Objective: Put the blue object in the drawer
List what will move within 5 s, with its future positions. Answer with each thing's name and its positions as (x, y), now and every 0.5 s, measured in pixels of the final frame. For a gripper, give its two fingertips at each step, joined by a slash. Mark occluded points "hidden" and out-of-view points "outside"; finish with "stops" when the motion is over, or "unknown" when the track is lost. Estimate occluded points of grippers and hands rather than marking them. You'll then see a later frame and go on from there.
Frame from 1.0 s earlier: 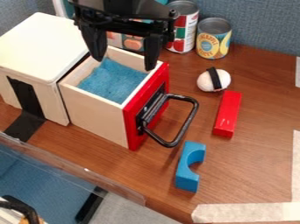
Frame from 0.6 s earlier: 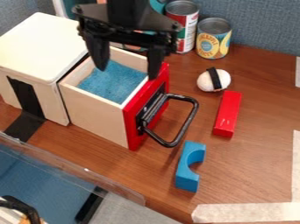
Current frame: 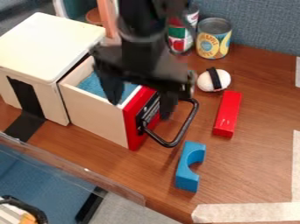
blue arch block: (189, 166) (189, 166) (189, 166) (189, 166) (189, 166) (189, 167) (188, 172) (194, 147) (172, 85) (144, 54) (125, 50)
black robot gripper: (115, 104)/(164, 119) (122, 129)/(169, 144) (140, 144)/(186, 156) (158, 158)/(203, 168) (172, 167)/(217, 175) (171, 171)/(210, 177) (175, 175)/(194, 177) (179, 151)/(199, 153) (154, 91)/(176, 89) (128, 62)/(148, 56) (110, 58)/(129, 51)

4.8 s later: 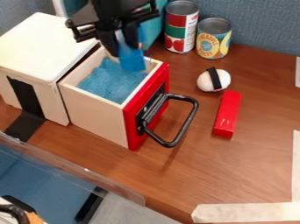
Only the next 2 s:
blue arch block: (131, 48) (116, 54) (113, 69) (116, 79) (118, 86)
black robot gripper: (116, 56)/(135, 49) (102, 60)/(121, 54) (99, 75)/(117, 70) (101, 81)/(128, 75) (103, 84)/(134, 78)

